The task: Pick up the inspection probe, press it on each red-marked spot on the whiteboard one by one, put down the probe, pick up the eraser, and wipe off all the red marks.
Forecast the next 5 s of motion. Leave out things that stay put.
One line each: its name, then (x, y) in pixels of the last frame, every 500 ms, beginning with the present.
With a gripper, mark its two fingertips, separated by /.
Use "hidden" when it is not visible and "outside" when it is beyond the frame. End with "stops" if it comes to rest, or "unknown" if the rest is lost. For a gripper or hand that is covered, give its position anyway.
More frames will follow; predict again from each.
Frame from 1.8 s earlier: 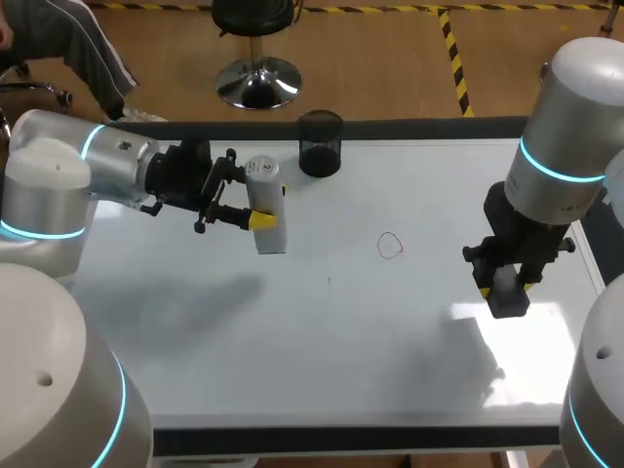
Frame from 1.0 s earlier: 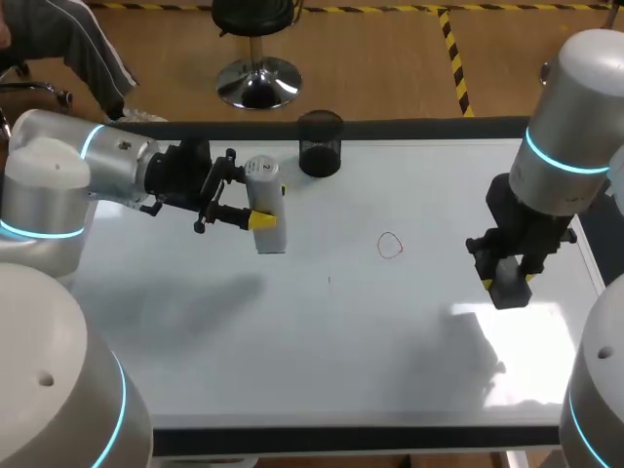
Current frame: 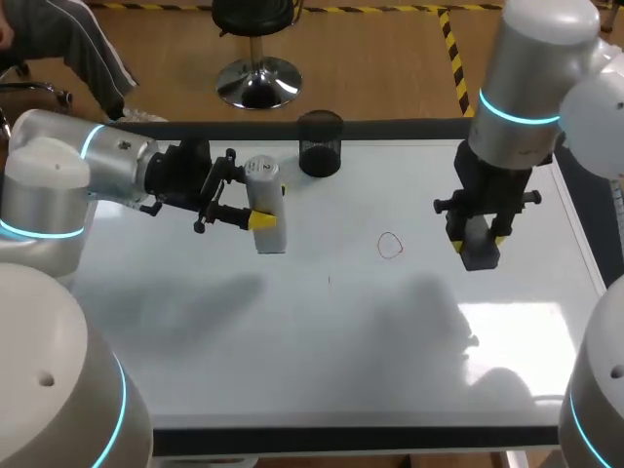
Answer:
dark grey eraser: (476, 238) (464, 234) (438, 233) (413, 238) (390, 239) (372, 241) (360, 242) (371, 244) (382, 245) (398, 243) (410, 236)
robot's right gripper: (459, 251)/(486, 248) (448, 246)/(475, 245) (420, 243)/(447, 243) (397, 248)/(424, 248) (374, 250)/(401, 249) (352, 249)/(378, 248) (340, 253)/(364, 253) (345, 259)/(369, 259) (362, 256)/(387, 257) (385, 255)/(410, 257) (407, 250)/(432, 251)

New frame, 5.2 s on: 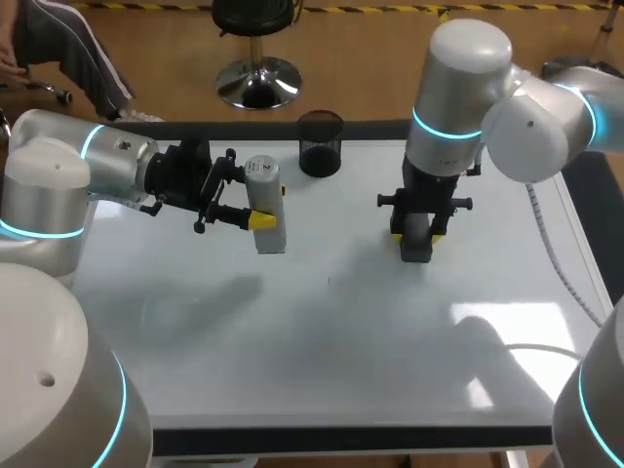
dark grey eraser: (415, 233) (392, 230) (372, 237) (371, 241) (391, 240) (419, 239) (440, 236) (467, 238) (489, 248) (503, 258) (516, 261)
robot's right gripper: (401, 243)/(426, 244) (377, 239)/(402, 240) (355, 248)/(380, 248) (355, 252)/(380, 252) (377, 250)/(402, 251) (406, 248)/(431, 249) (425, 247)/(451, 246) (454, 247)/(481, 245) (474, 260)/(500, 258) (486, 270)/(512, 268) (501, 273)/(526, 271)

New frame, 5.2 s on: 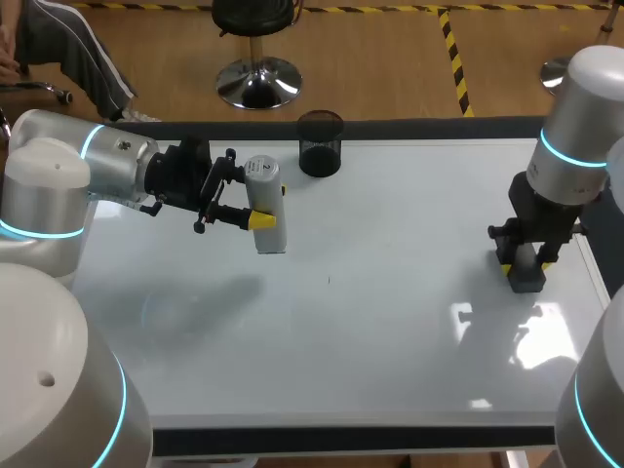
grey inspection probe: (266, 205) (266, 205) (266, 205) (266, 205) (266, 205) (266, 205) (266, 205) (267, 204) (269, 198) (275, 185) (282, 162)
robot's left gripper: (285, 191)/(277, 216) (285, 191)/(277, 216) (285, 191)/(277, 216) (285, 191)/(277, 216) (285, 191)/(277, 216) (285, 191)/(277, 216) (285, 191)/(277, 216) (285, 191)/(277, 216) (286, 187)/(278, 211) (293, 170)/(284, 192) (300, 150)/(291, 172)
robot's right gripper: (505, 272)/(530, 271) (508, 276)/(534, 276) (498, 274)/(545, 274) (494, 266)/(544, 266) (490, 259)/(541, 258) (492, 252)/(543, 252) stops

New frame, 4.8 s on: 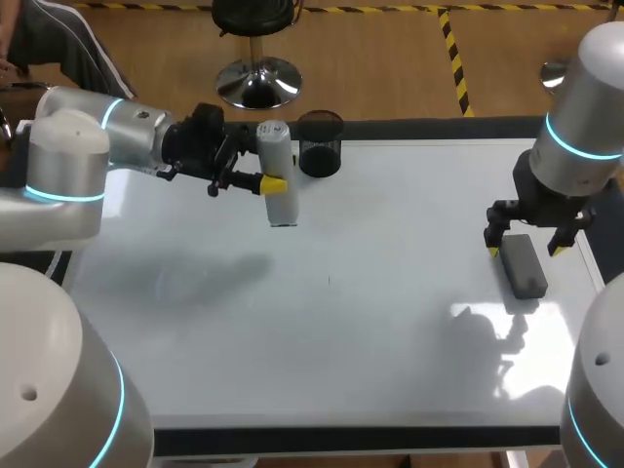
grey inspection probe: (279, 174) (288, 144) (296, 119) (304, 95) (311, 75) (319, 65) (327, 67) (325, 76) (319, 83) (322, 87) (322, 97)
robot's left gripper: (296, 159)/(288, 181) (306, 131)/(297, 151) (312, 106)/(303, 125) (322, 82)/(313, 101) (328, 62)/(319, 79) (334, 47)/(326, 64) (347, 54)/(339, 71) (341, 64)/(332, 80) (334, 70)/(326, 86) (338, 73)/(330, 89) (338, 84)/(331, 99)

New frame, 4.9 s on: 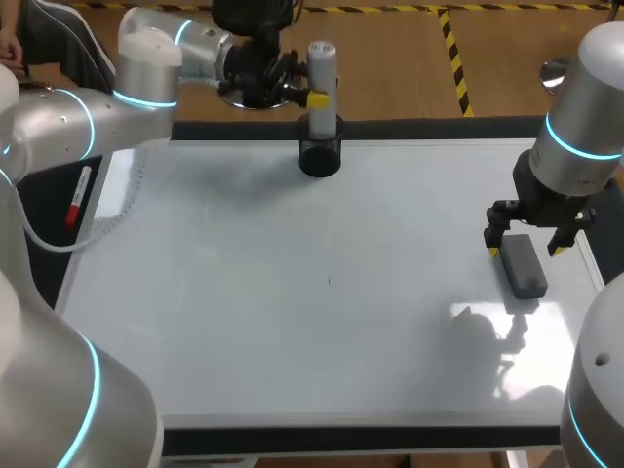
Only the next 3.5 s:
grey inspection probe: (323, 95) (320, 107) (316, 113) (318, 119) (319, 123) (318, 126) stops
robot's left gripper: (338, 81)/(330, 96) (335, 94)/(328, 109) (329, 99)/(322, 114) (334, 105)/(328, 122) (335, 109)/(329, 125) (332, 113)/(327, 129) (333, 102)/(322, 128) (329, 95)/(317, 121)

